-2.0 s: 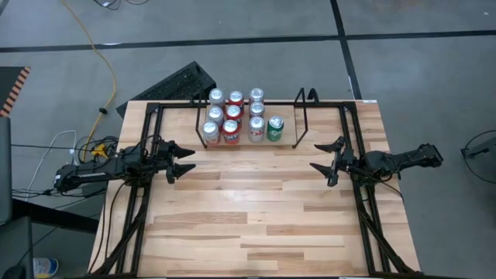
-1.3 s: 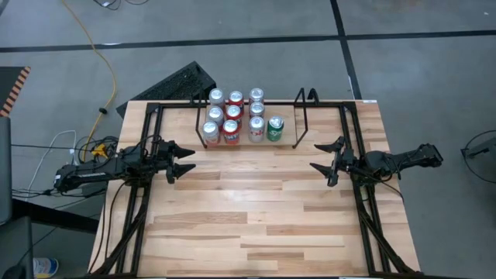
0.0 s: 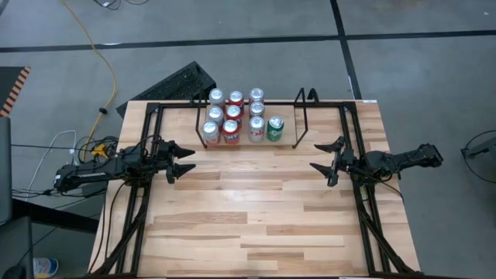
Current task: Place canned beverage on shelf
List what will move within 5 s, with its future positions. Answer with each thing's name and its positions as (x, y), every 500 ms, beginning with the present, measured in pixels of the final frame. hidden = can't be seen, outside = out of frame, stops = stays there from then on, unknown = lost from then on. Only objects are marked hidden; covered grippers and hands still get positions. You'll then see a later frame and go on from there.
red soda can: hidden hidden hidden (392, 4) (391, 15) stops

